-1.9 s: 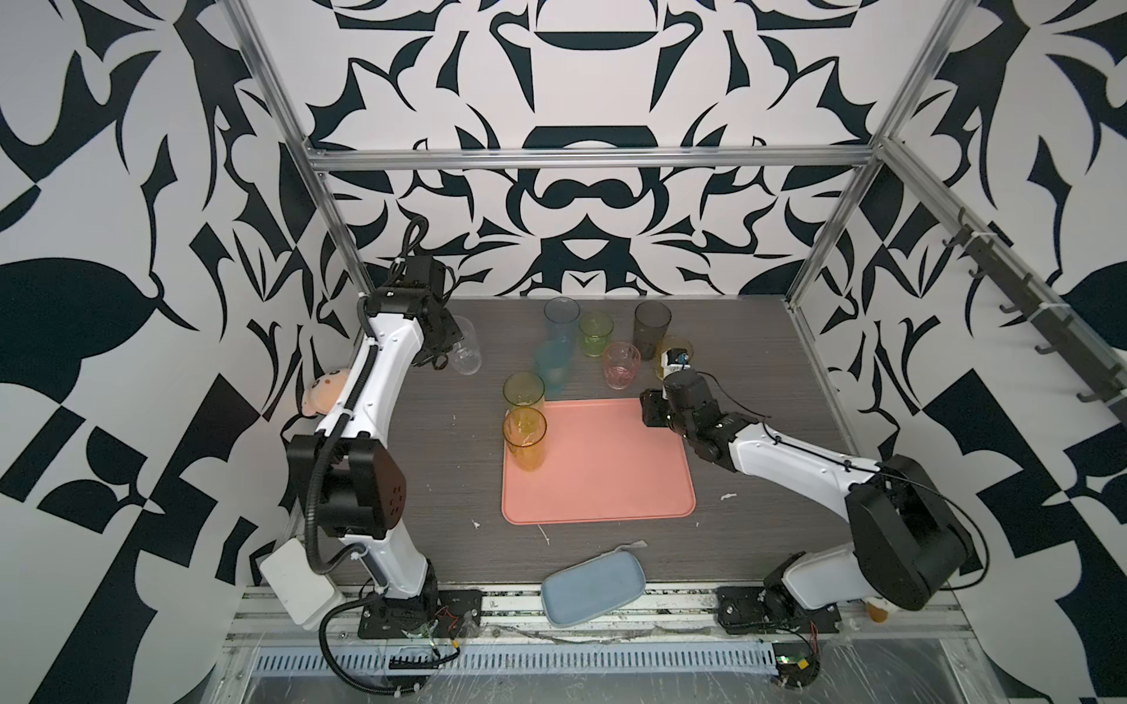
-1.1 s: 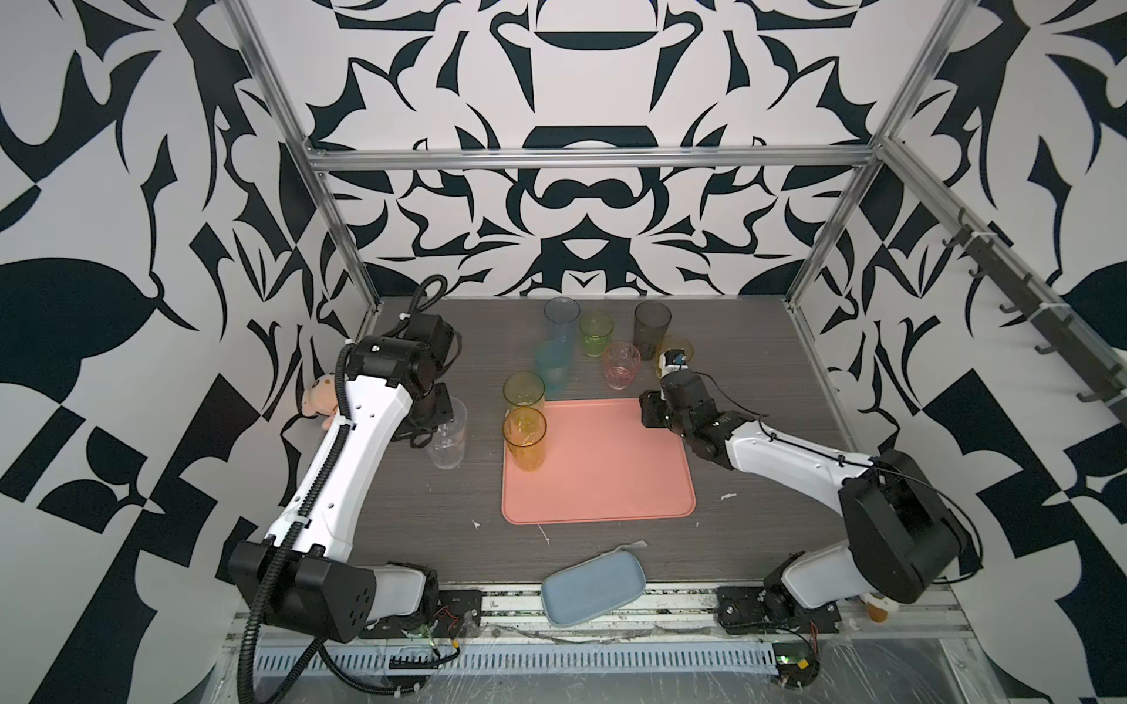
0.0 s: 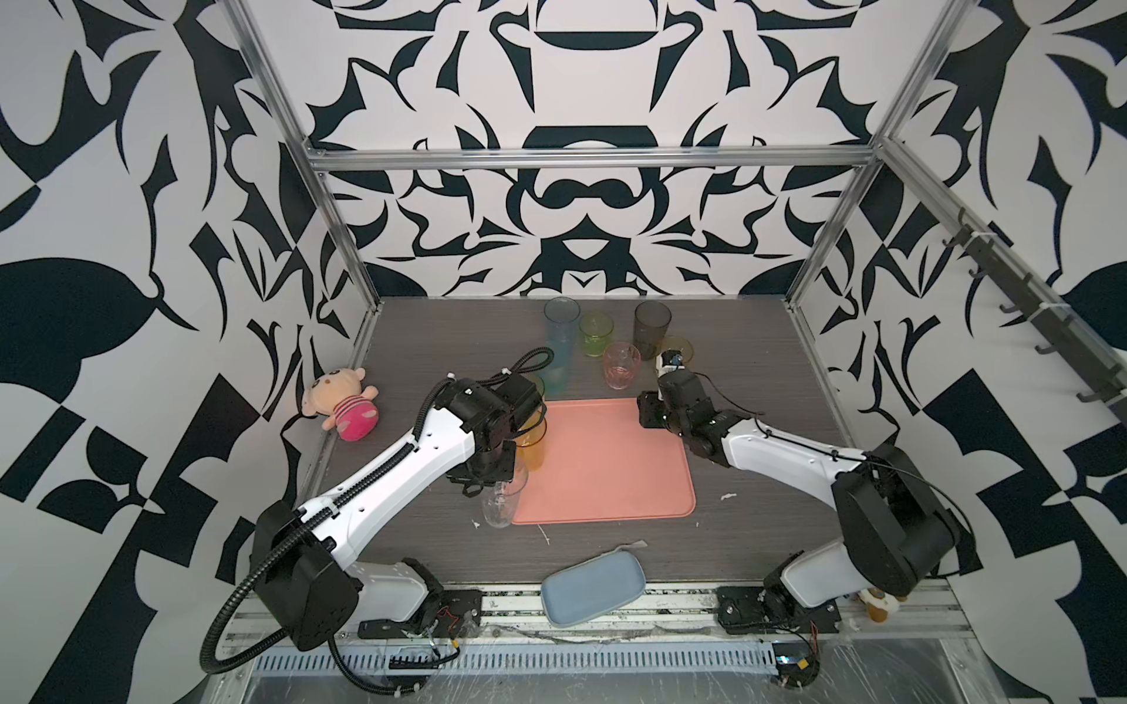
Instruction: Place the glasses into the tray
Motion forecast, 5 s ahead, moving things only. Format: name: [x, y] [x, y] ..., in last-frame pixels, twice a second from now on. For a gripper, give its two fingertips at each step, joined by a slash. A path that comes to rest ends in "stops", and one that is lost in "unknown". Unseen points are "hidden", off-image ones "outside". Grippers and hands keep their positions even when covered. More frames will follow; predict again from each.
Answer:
clear glass: [502, 493] [516, 487] [522, 483] stops
robot's left gripper: [479, 477]/[484, 478] [495, 477]/[499, 477] [500, 474]/[504, 474] [502, 474]/[506, 473] [504, 476]/[508, 476] [498, 474]/[516, 473] [494, 443]/[527, 443] [480, 415]/[524, 413] [431, 401]/[485, 394] [417, 409]/[472, 404] [430, 407]/[483, 404]
robot's right gripper: [638, 400]/[658, 400] [636, 401]/[656, 401] [636, 401]/[656, 401] [636, 400]/[656, 401] [636, 401]/[656, 401] [636, 401]/[656, 401] [636, 401]/[656, 401] [637, 396]/[657, 396] [639, 359]/[662, 359] [631, 327]/[655, 326] [595, 311]/[618, 312]

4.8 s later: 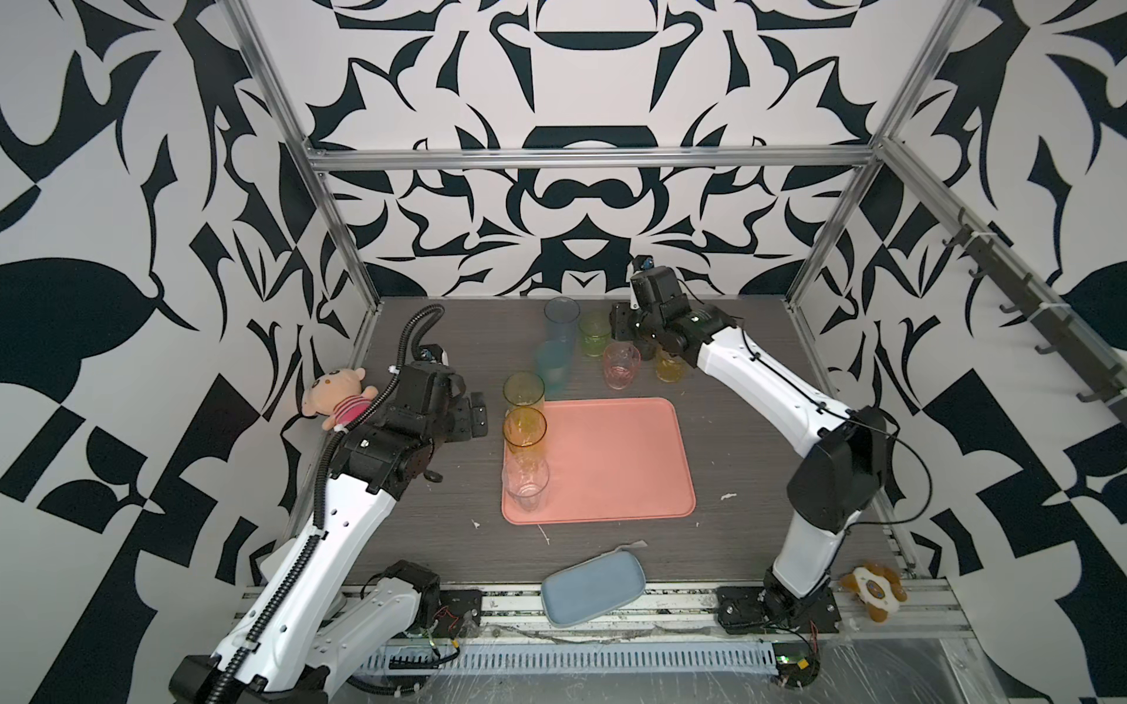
robot's right gripper: [609, 317]/[633, 317] [583, 307]/[605, 308] [572, 306]/[593, 308] [568, 297]/[587, 300] [567, 307]/[585, 310] [567, 307]/[582, 310] [567, 306]/[581, 309] [567, 309]/[580, 312] [569, 310]/[577, 312] stops

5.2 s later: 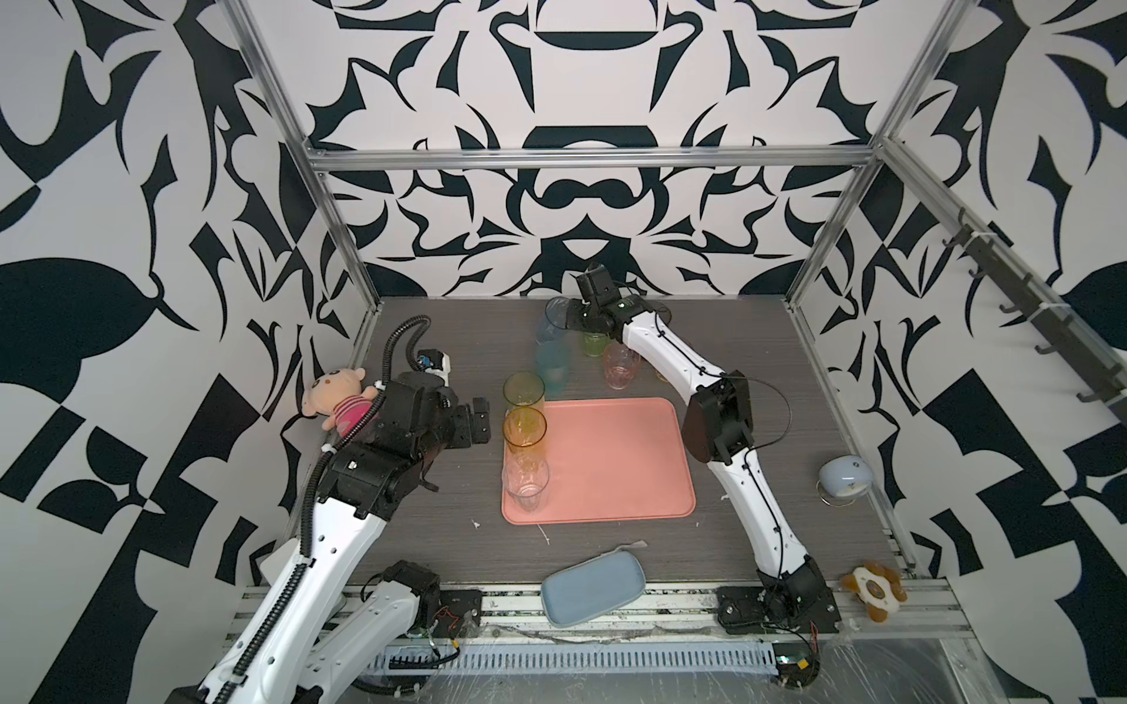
blue glass: [557, 322] [557, 315] [563, 287] [585, 300] [607, 339] [606, 373] [604, 392] [601, 399] stops
robot's right gripper: [574, 316]/[575, 316] [576, 307]/[577, 307] [586, 280]/[587, 280] [613, 285]/[614, 285] [636, 330]/[637, 330] [632, 364]/[633, 364] [626, 379]/[627, 379] [622, 384]/[623, 384] [619, 390]/[620, 390] [613, 393]/[621, 391] [601, 372]/[622, 368]

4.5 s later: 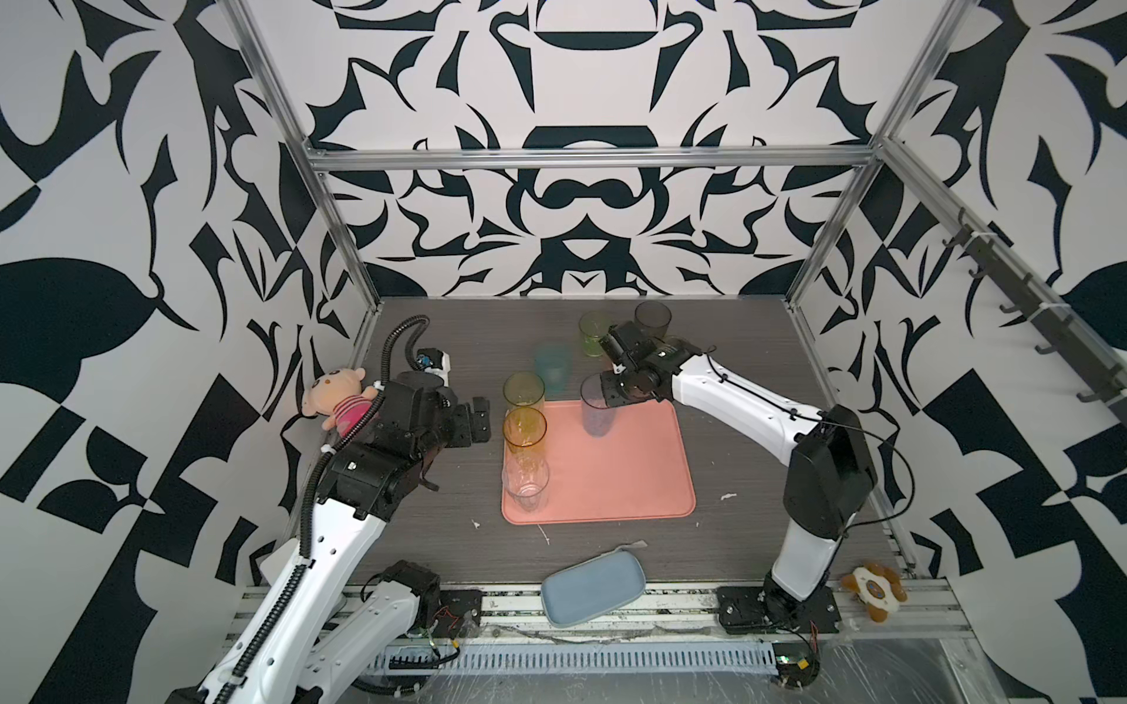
teal glass: [553, 368] [553, 368] [553, 368] [553, 368] [553, 368] [553, 368] [553, 368] [553, 368] [550, 366] [549, 360] [563, 327]
robot's right gripper: [613, 393]/[621, 391] [601, 372]/[622, 368] [591, 345]/[611, 342] [579, 344]/[599, 341] [572, 347]/[591, 345] [566, 350]/[583, 347] [562, 351]/[579, 349] [562, 357]/[572, 356] [567, 356]/[567, 356] [567, 350]/[568, 350] [585, 316]/[585, 316]

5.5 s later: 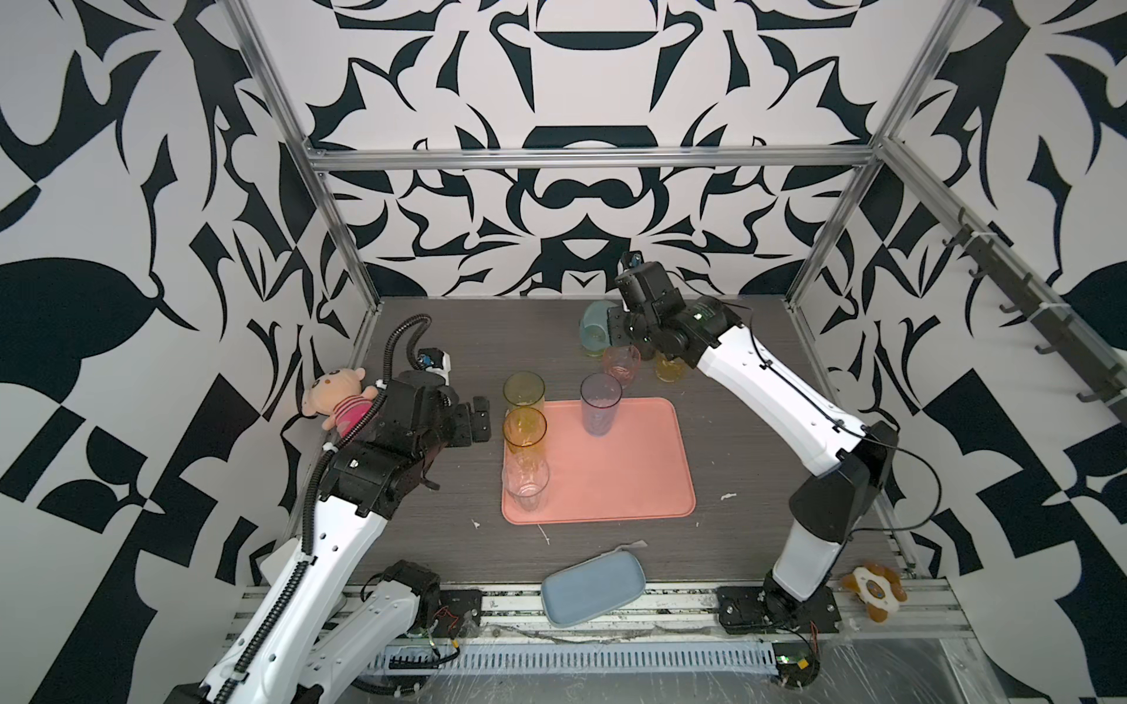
teal glass: [599, 326] [627, 353] [649, 386] [651, 425] [632, 441] [610, 447] [606, 444] stops
robot's right gripper: [622, 319]/[623, 319] [661, 333]/[662, 333] [675, 384]/[676, 383] [675, 417]/[675, 416] [653, 435]/[654, 434] [633, 436]/[634, 436] [627, 432]/[628, 432] [624, 430]/[625, 430] [619, 433]/[626, 431] [610, 431]/[627, 427] [611, 414]/[631, 408]

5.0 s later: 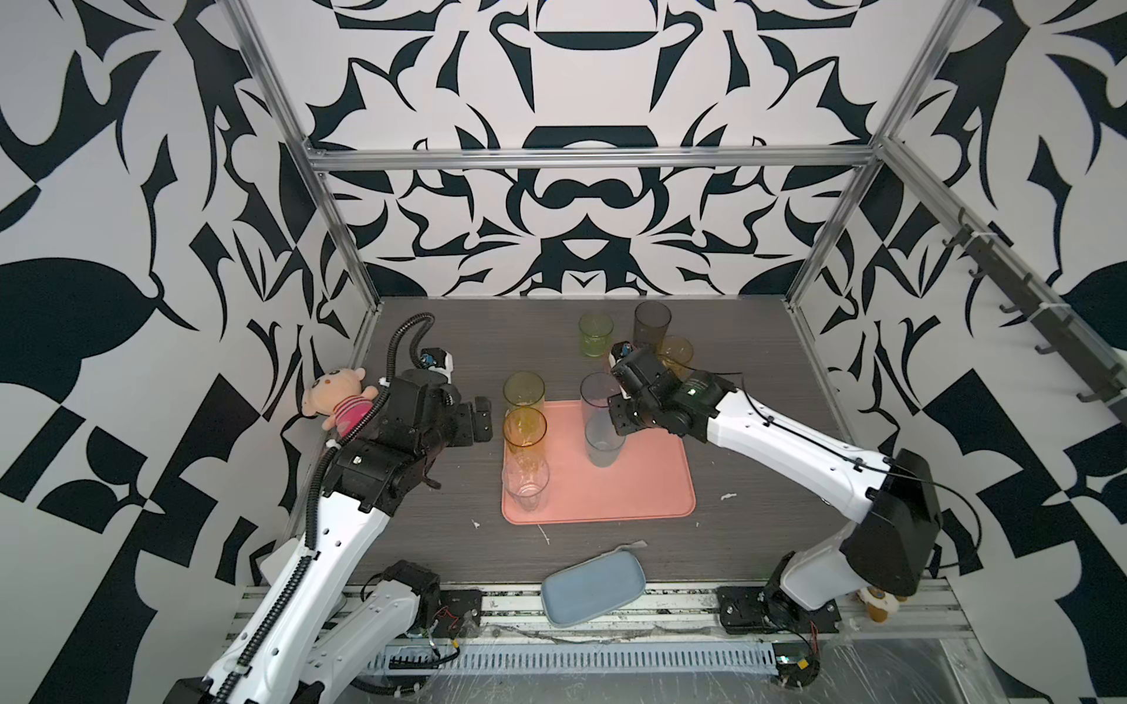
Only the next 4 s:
robot's right gripper: [611, 413]/[631, 406] [622, 382]/[641, 377] [655, 331]/[679, 330] [663, 307]/[688, 309] [662, 308]/[685, 311] [662, 311]/[683, 314] [659, 311]/[678, 315] [656, 313]/[675, 316] [661, 315]/[666, 316]

